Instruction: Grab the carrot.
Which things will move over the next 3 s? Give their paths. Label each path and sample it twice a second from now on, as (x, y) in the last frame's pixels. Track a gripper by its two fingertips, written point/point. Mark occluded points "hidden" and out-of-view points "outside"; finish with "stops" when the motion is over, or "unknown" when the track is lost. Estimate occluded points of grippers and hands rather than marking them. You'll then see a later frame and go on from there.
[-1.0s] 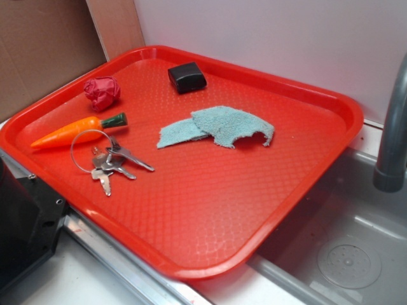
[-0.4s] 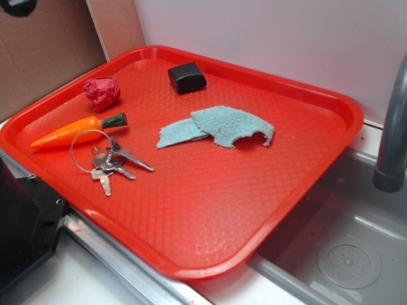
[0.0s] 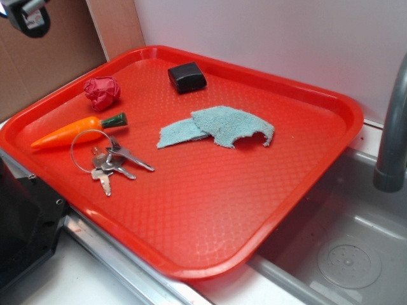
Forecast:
orange toy carrot: (80, 131) (80, 131) (80, 131) (80, 131) (82, 130) (75, 108) (69, 65)
robot's right gripper: (15, 16)/(40, 30) (44, 49)/(58, 69) (59, 89)/(69, 112) (72, 114)/(83, 139) (85, 128)/(92, 147) (86, 125)/(95, 143) (69, 71)/(91, 82)

